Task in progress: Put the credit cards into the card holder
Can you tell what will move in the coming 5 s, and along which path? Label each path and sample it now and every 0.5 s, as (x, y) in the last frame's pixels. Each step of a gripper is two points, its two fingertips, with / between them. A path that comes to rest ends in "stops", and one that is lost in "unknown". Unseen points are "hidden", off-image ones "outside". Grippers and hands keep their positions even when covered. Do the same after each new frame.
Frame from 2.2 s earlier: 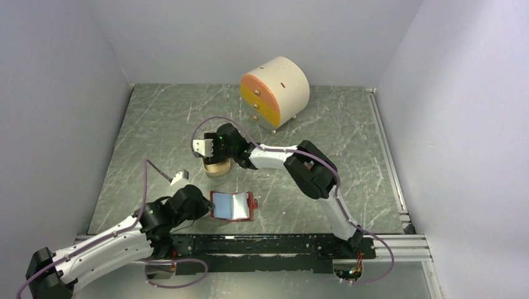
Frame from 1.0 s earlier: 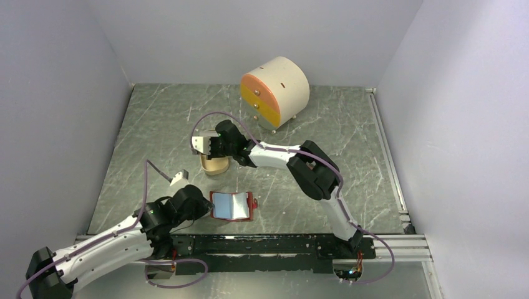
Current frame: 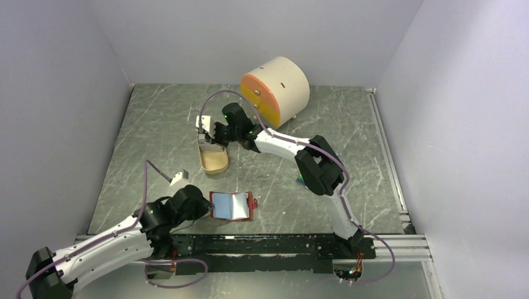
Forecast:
grey credit card: (212, 147) (212, 147) (212, 147) (212, 146) (215, 142) (223, 150) (236, 181) (244, 200) stops
robot's right gripper: (207, 140)/(207, 140) (207, 145)/(207, 145) (207, 142)/(207, 142) (207, 142)/(207, 142) (211, 137)/(211, 137) (222, 138)/(222, 138) (235, 184)/(235, 184) (245, 193)/(245, 193) stops

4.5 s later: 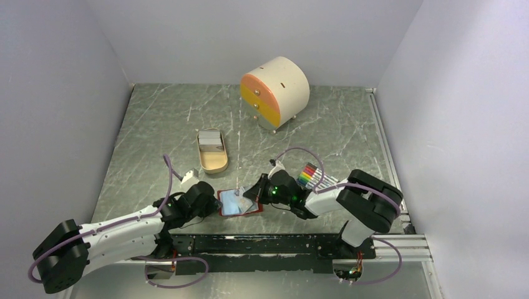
robot's right gripper: (244, 194)/(244, 194) (246, 195)/(246, 195) (246, 195)/(248, 195) (244, 196)/(244, 196) (246, 196)/(246, 196) (243, 197)/(244, 197) (240, 196)/(246, 196) (239, 195)/(247, 195) (241, 196)/(249, 195) (239, 200)/(247, 198) (237, 202)/(243, 201)

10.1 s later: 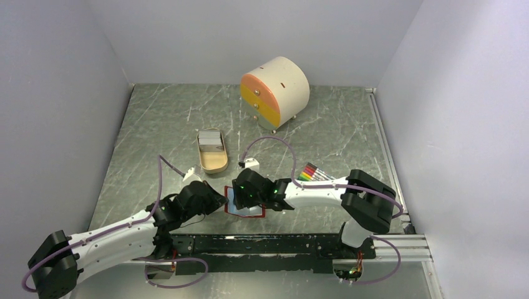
red card holder: (246, 202) (246, 202) (246, 202) (246, 203) (245, 203) (245, 203) (245, 204) (243, 205) (239, 204) (235, 204) (233, 204)
robot's left gripper: (227, 199)/(227, 199) (227, 199)/(227, 199) (226, 200)/(227, 200) (227, 200)/(227, 199) (227, 199)/(227, 199) (227, 199)/(227, 199) (226, 200)/(227, 200) (223, 202)/(224, 202) (218, 203)/(219, 203) (214, 204)/(215, 203) (212, 204)/(213, 203)
robot's right gripper: (235, 202)/(246, 198) (239, 200)/(251, 196) (248, 200)/(261, 197) (236, 193)/(252, 192) (235, 192)/(251, 193) (238, 194)/(251, 194) (248, 195)/(261, 195) (260, 199)/(272, 198) (238, 168)/(250, 163) (217, 151)/(227, 138) (212, 150)/(217, 135)

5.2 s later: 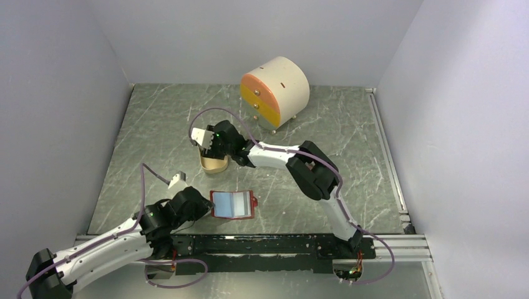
grey credit card: hidden hidden hidden hidden hidden hidden hidden hidden (210, 140) (216, 142) (231, 162)
robot's right gripper: (212, 150)/(215, 135) (211, 151)/(213, 136) (211, 148)/(212, 137) (210, 146)/(211, 139) (208, 144)/(209, 143) (210, 143)/(210, 142) (207, 137)/(207, 136) (207, 138)/(207, 138) (207, 138)/(207, 138) (213, 137)/(213, 137) (234, 159)/(234, 159)

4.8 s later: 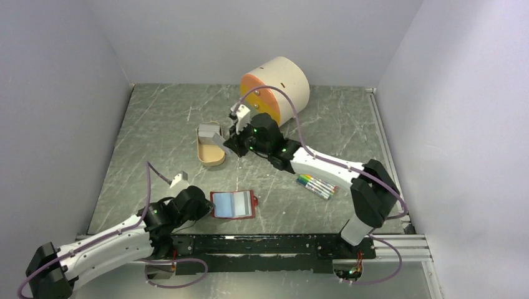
grey credit card: (223, 145) (240, 185) (241, 199) (241, 201) (237, 194) (226, 170) (215, 144) (210, 141) stops
robot's right gripper: (225, 143)/(225, 143) (242, 184)/(242, 184) (243, 196)/(243, 196) (243, 198)/(243, 198) (244, 198)/(244, 198) (228, 169)/(228, 169) (213, 142)/(213, 142) (213, 141)/(213, 140) (213, 141)/(214, 138) (213, 138)/(214, 135) (210, 133)/(210, 133)

